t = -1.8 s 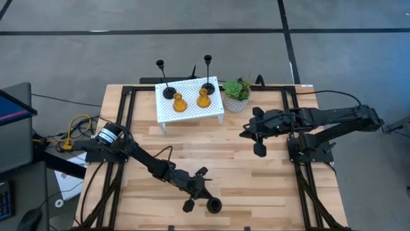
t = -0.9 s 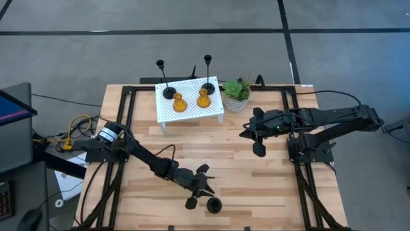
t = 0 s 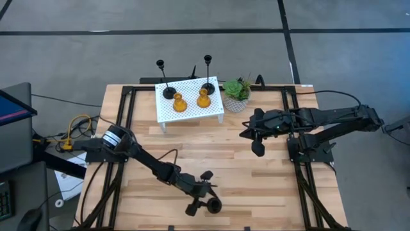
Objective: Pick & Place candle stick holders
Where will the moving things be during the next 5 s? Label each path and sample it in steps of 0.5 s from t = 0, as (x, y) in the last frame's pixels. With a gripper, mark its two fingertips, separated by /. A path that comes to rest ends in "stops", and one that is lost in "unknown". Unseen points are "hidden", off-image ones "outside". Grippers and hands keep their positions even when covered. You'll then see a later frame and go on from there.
short black candlestick holder: (215, 205) (216, 204) (216, 200) (209, 167) (201, 129) (195, 108) (193, 103) stops
robot's left gripper: (217, 200)/(213, 209) (220, 204)/(218, 209) (221, 202)/(221, 202) (212, 169)/(212, 170) (204, 123)/(204, 123) (197, 102)/(197, 102) (195, 99)/(195, 99) (197, 100)/(198, 100) (195, 99)/(196, 99) (193, 96)/(194, 96) (193, 95)/(193, 95)

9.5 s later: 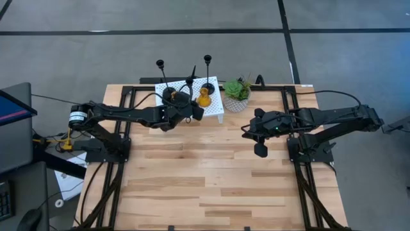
robot's left gripper: (188, 94)/(196, 98) (183, 90)/(192, 93) (183, 93)/(192, 95) (188, 103)/(197, 107) (195, 141)/(200, 151) (191, 158)/(195, 169) (192, 158)/(196, 169) (192, 158)/(196, 169) (193, 155)/(197, 166) (195, 145)/(200, 155) (196, 140)/(202, 149)

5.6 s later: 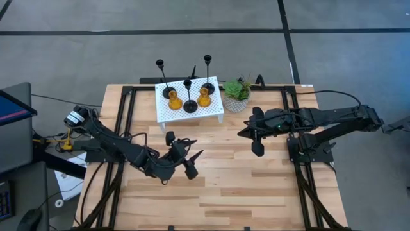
robot's left gripper: (196, 139)/(202, 149) (194, 129)/(197, 133) (184, 113)/(184, 113) (168, 102)/(168, 102) (163, 94)/(163, 94) (164, 93)/(164, 93) (168, 93)/(168, 93) (176, 97)/(176, 97) (178, 98)/(178, 98) (183, 106)/(183, 106) (171, 109)/(171, 109)
robot's right gripper: (238, 134)/(238, 134) (238, 134)/(238, 134) (240, 135)/(240, 135) (240, 135)/(240, 135) (240, 135)/(240, 135) (240, 135)/(240, 135) (240, 135)/(240, 135) (240, 135)/(240, 135) (240, 135)/(240, 135) (237, 134)/(237, 134) (212, 124)/(212, 124)

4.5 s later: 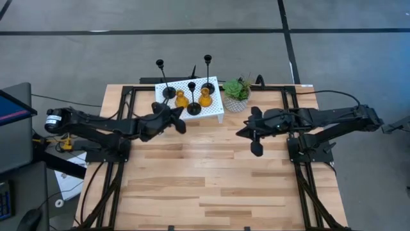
robot's left gripper: (183, 106)/(183, 106) (171, 109)/(171, 109) (171, 109)/(171, 109) (177, 112)/(177, 112) stops
robot's right gripper: (237, 134)/(237, 134) (212, 124)/(212, 124) (208, 110)/(208, 110) (206, 107)/(206, 107) (196, 115)/(196, 115) (191, 109)/(191, 109) (192, 107)/(192, 107) (192, 102)/(192, 102) stops

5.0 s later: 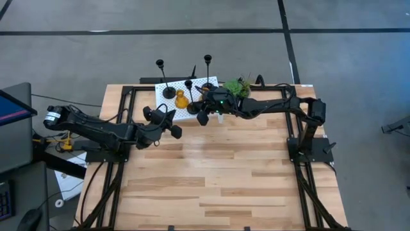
short black candlestick holder: (192, 99) (192, 101) (192, 101) (186, 103) (184, 104) (184, 104) (184, 104) (185, 103) stops
robot's left gripper: (175, 110)/(175, 110) (175, 110)/(175, 110) (175, 110)/(175, 110) (176, 110)/(176, 110) (176, 110)/(176, 110) (176, 110)/(176, 110) (176, 110)/(176, 110) (177, 107)/(177, 108) (183, 105)/(183, 105) (188, 102)/(188, 102) (188, 100)/(188, 100)
robot's right gripper: (194, 104)/(194, 104) (194, 108)/(194, 108) (192, 108)/(192, 108) (184, 110)/(184, 110) (190, 105)/(190, 105) (190, 105)/(190, 105) (193, 103)/(193, 103) (201, 106)/(201, 106) (208, 105)/(208, 105) stops

